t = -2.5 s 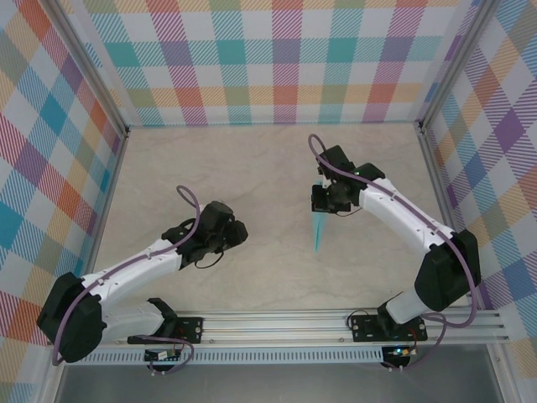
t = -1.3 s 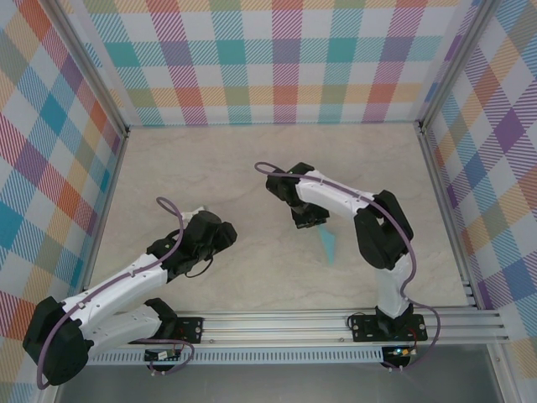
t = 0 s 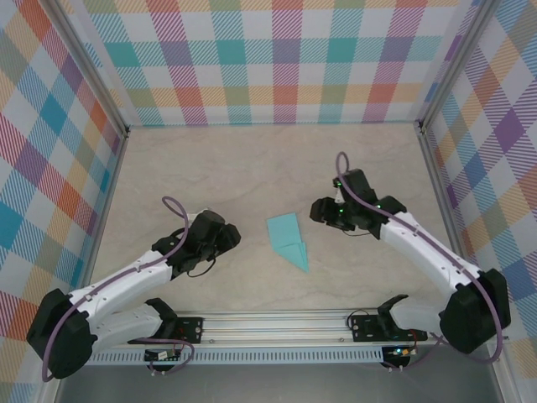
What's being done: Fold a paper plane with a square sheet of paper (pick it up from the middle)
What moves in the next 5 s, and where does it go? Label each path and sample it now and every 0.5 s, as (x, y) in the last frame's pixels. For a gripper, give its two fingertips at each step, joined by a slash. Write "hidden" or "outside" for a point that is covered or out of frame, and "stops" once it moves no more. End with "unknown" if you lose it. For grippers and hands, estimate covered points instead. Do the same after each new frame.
robot's left gripper: (219, 242)/(234, 234) (233, 244)/(247, 236) (237, 239)/(252, 231) (238, 235)/(253, 227) (237, 236)/(252, 228) (240, 237)/(254, 229) (252, 237)/(267, 230) (267, 237)/(282, 231) (275, 238)/(286, 233) (282, 236)/(286, 234) (286, 232)/(286, 232)
robot's right gripper: (312, 214)/(325, 218) (308, 234)/(309, 235) (303, 240)/(303, 240) (299, 241)/(299, 241) (297, 243)/(297, 243) (295, 245)/(295, 245) (301, 244)/(301, 244) (301, 245)/(301, 245) (302, 244)/(302, 244) (302, 244)/(302, 244) (307, 236)/(308, 237)

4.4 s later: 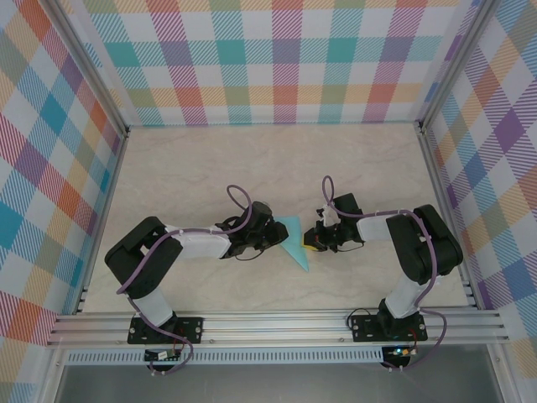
turquoise folded paper: (289, 240) (290, 238) (292, 237) (292, 236) (292, 236) (291, 236) (289, 238) (286, 240) (284, 242) (281, 243) (278, 244)
robot's left gripper: (281, 237)/(286, 234) (285, 233)/(285, 233) (284, 233)/(284, 233) (286, 232)/(286, 232) (287, 232)/(287, 232) (287, 232)/(287, 232) (287, 232)/(287, 232) (276, 233)/(287, 228) (249, 233)/(263, 224) (259, 240)/(274, 230) (270, 239)/(277, 234)
robot's right gripper: (302, 244)/(302, 244) (306, 237)/(308, 237) (300, 257)/(306, 255) (292, 264)/(300, 259) (292, 261)/(300, 255) (294, 258)/(300, 254) (296, 257)/(299, 254) (297, 256)/(297, 256) (290, 259)/(290, 259) (287, 261)/(288, 260) (287, 264)/(289, 262)

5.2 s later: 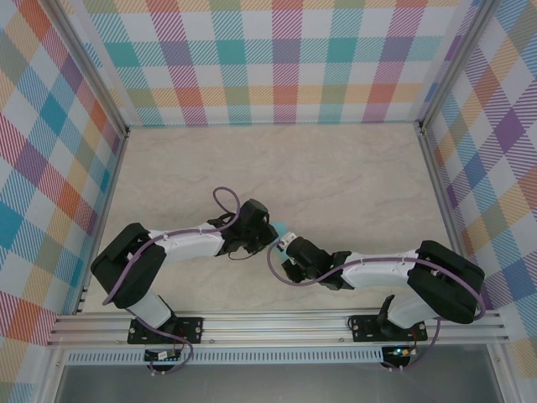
robot's left gripper: (271, 239)/(274, 236) (270, 239)/(270, 239) (270, 239)/(271, 238) (247, 241)/(255, 235) (239, 245)/(247, 239) (246, 245)/(254, 239) (256, 244)/(263, 240) (265, 245)/(269, 243) (275, 247)/(279, 244) stops

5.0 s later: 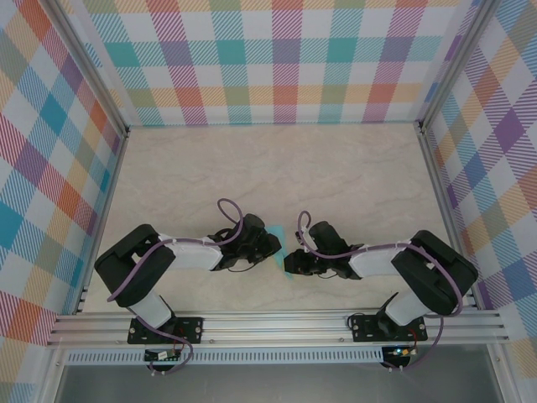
robot's left gripper: (275, 249)/(279, 246) (276, 248)/(280, 246) (277, 247)/(281, 245) (276, 237)/(283, 233) (279, 243)/(285, 239) (280, 247)/(286, 243) stops
robot's right gripper: (282, 267)/(286, 267) (281, 264)/(285, 265) (280, 264)/(281, 264) (282, 265)/(282, 265) (282, 264)/(282, 264) (282, 264)/(283, 264) (284, 265)/(286, 266) (286, 269)/(286, 269) (289, 275)/(289, 275) (290, 276)/(292, 276) (287, 271)/(289, 271)

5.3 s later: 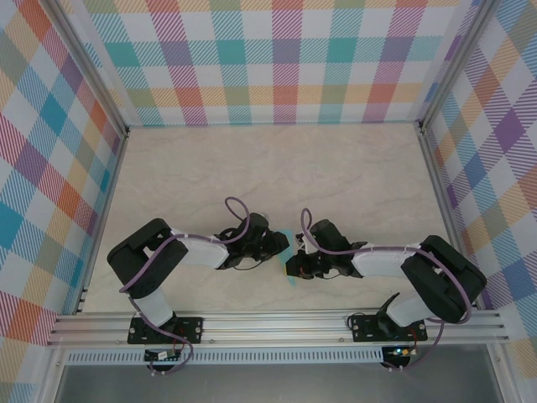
robot's left gripper: (282, 248)/(288, 245) (282, 248)/(288, 245) (282, 249)/(288, 245) (282, 249)/(288, 245) (283, 249)/(289, 245) (279, 232)/(288, 229) (270, 243)/(278, 240) (274, 244)/(281, 241) (275, 241)/(283, 238) (274, 235)/(281, 232) (260, 221)/(268, 217)
robot's right gripper: (284, 273)/(285, 273) (288, 280)/(289, 280) (291, 285)/(293, 286) (292, 278)/(293, 278) (287, 269)/(288, 269) stops

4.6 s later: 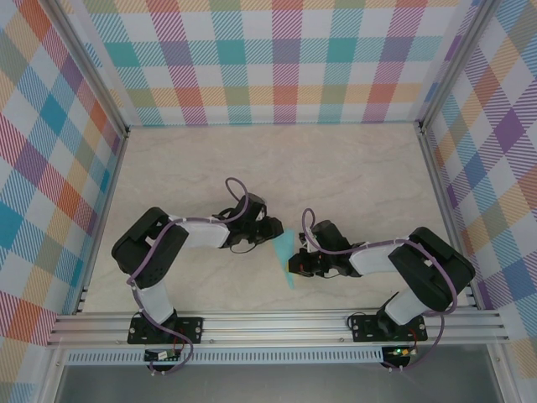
robot's left gripper: (273, 233)/(280, 230) (259, 217)/(267, 214) (273, 234)/(280, 232) (278, 242)/(284, 239) (278, 241)/(284, 239) (278, 241)/(284, 239) (278, 241)/(285, 239) (279, 240)/(286, 238) (279, 235)/(288, 232) (280, 238)/(290, 234) (279, 241)/(288, 237)
robot's right gripper: (288, 270)/(288, 270) (289, 271)/(289, 271) (288, 271)/(289, 271) (288, 270)/(290, 270) (286, 273)/(288, 274) (290, 282)/(291, 282) (299, 288)/(301, 288) (288, 275)/(291, 275) stops

